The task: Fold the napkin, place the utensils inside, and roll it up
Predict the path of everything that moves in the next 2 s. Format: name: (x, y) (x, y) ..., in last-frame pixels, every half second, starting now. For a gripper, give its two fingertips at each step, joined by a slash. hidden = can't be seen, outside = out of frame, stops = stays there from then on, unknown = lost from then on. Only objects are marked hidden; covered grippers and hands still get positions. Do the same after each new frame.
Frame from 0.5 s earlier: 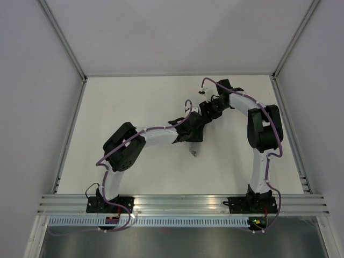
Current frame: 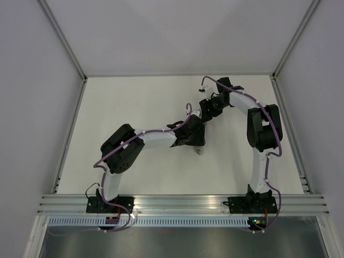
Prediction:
robot's left gripper: (195, 142)/(205, 143) (189, 139)/(199, 140) (187, 131)/(197, 132) (173, 115)/(184, 114) (157, 108)/(169, 107)
robot's right gripper: (202, 121)/(208, 118) (202, 121)/(208, 118) (202, 117)/(208, 113) (216, 93)/(226, 90) (241, 98)/(255, 96)

